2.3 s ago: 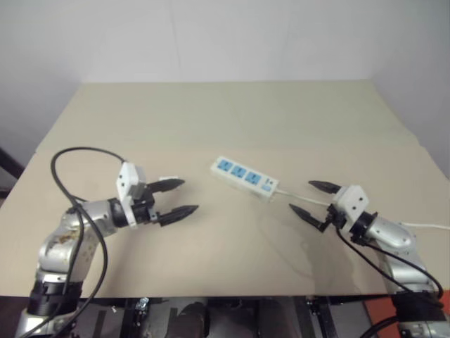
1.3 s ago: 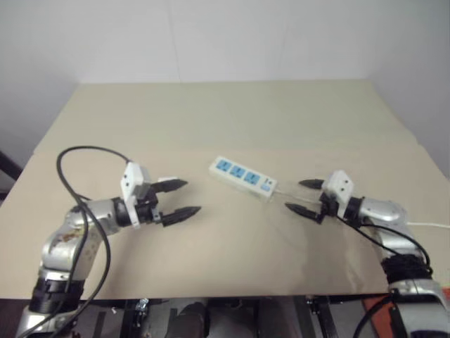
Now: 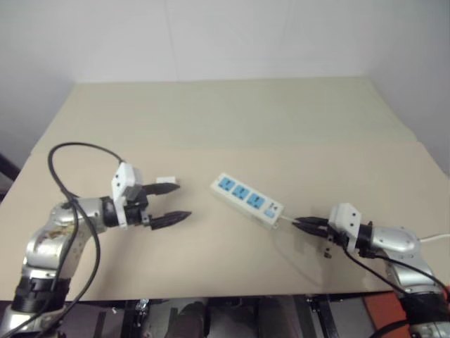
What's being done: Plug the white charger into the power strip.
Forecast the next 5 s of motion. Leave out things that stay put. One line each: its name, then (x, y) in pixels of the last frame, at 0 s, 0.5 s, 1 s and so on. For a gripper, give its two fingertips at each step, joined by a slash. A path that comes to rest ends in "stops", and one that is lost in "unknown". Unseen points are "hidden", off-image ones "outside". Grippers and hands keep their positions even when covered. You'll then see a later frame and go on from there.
white power strip with blue sockets: (247, 201) (247, 200) (247, 200) (246, 200) (240, 206) (226, 221) (212, 236) (208, 238) stops
white USB charger: (167, 182) (167, 182) (167, 182) (167, 182) (166, 183) (162, 184) (158, 186) (157, 186) (157, 186) (157, 186) (164, 170)
left gripper: (180, 186)/(192, 213) (181, 186)/(192, 213) (182, 183)/(193, 211) (181, 183)/(192, 210) (178, 183)/(188, 211) (171, 171)/(178, 198) (163, 159)/(168, 184) (163, 163)/(164, 187) (166, 170)/(165, 194) (168, 176)/(166, 196) (177, 165)/(175, 177)
right gripper: (295, 219)/(292, 223) (291, 205)/(280, 223) (283, 201)/(267, 223) (274, 203)/(258, 223) (267, 205)/(254, 226) (252, 212)/(246, 237) (237, 220)/(237, 248) (233, 221)/(234, 250) stops

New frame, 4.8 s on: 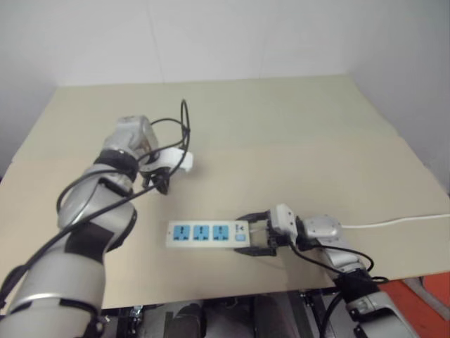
white USB charger: (157, 186) (176, 147) (195, 190) (206, 214) (213, 221) (218, 228) (221, 230) (224, 231) (223, 233) (221, 235) (220, 236)
left gripper: (168, 180)/(166, 194) (190, 142)/(188, 152) (206, 178)/(207, 189) (216, 200)/(216, 212) (222, 208)/(222, 221) (227, 215)/(227, 228) (231, 217)/(230, 230) (234, 219)/(233, 231) (234, 221)/(232, 234) (232, 224)/(230, 236) (231, 225)/(229, 238)

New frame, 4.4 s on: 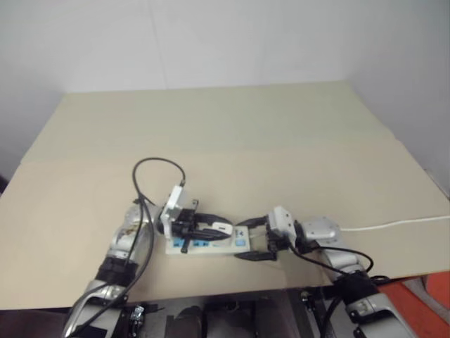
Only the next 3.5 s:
left gripper: (233, 224)/(231, 236) (231, 225)/(229, 238) (229, 226)/(228, 239) (229, 227)/(228, 240) (224, 224)/(223, 246) (204, 216)/(204, 251) (171, 211)/(173, 244) (141, 211)/(143, 243)
right gripper: (235, 225)/(233, 256) (234, 226)/(233, 256) (234, 226)/(233, 256) (233, 226)/(233, 256) (233, 227)/(233, 257) (237, 227)/(237, 257) (245, 225)/(247, 258) (278, 218)/(279, 251)

